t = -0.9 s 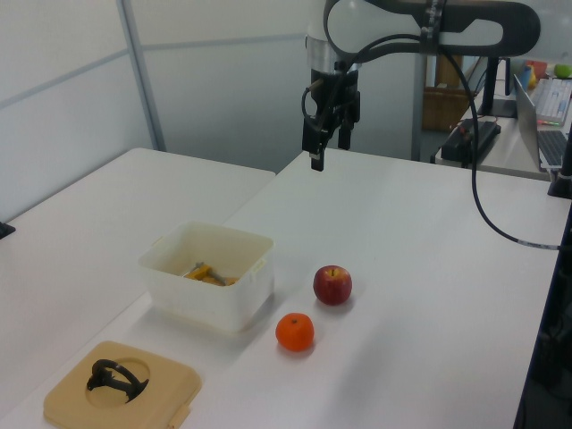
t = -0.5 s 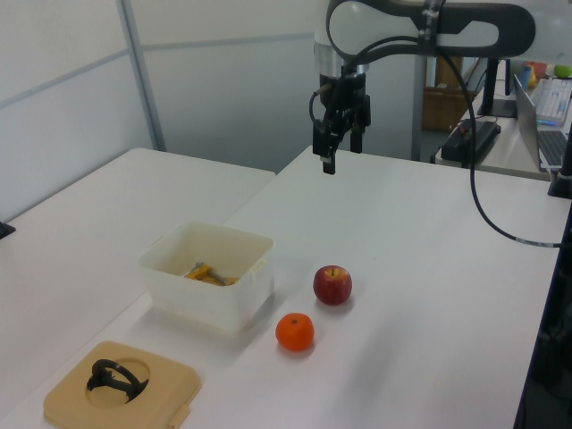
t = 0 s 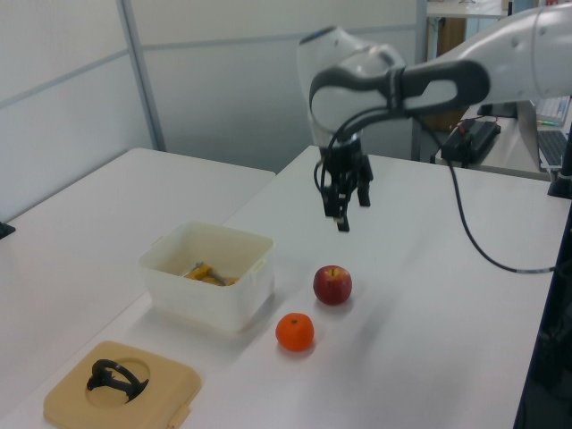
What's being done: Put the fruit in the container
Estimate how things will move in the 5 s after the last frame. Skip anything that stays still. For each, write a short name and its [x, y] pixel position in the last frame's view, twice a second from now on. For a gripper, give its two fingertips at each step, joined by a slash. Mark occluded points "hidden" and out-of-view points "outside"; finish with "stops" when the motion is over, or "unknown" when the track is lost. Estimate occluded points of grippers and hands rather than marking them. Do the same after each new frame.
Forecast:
red apple: [333, 285] [333, 285] [330, 286] [312, 253] [264, 216] [242, 243] [245, 271] stops
orange: [295, 332] [295, 332] [295, 332] [295, 332] [295, 332] [295, 332] [295, 332] [295, 332] [295, 332] [292, 328] [282, 248]
gripper: [365, 206]/[345, 229] [352, 252]/[337, 276] [341, 272]/[327, 298] [328, 250]/[315, 273] [281, 199]/[263, 221] [246, 202]/[222, 227] [274, 207]/[255, 234] [305, 271]/[301, 301] [307, 304]/[306, 334] [302, 317]/[301, 340] [297, 235]/[293, 256]

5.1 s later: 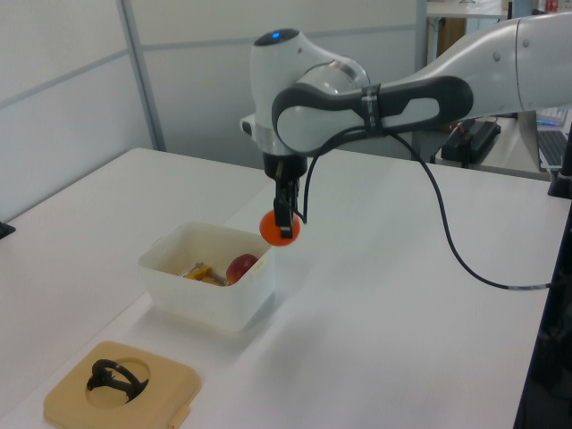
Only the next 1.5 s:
orange: [280, 227] [228, 230] [188, 263] [170, 278]
gripper: [292, 215]/[287, 237] [245, 224]/[226, 241] [259, 213]/[232, 235] [333, 175]/[308, 199]

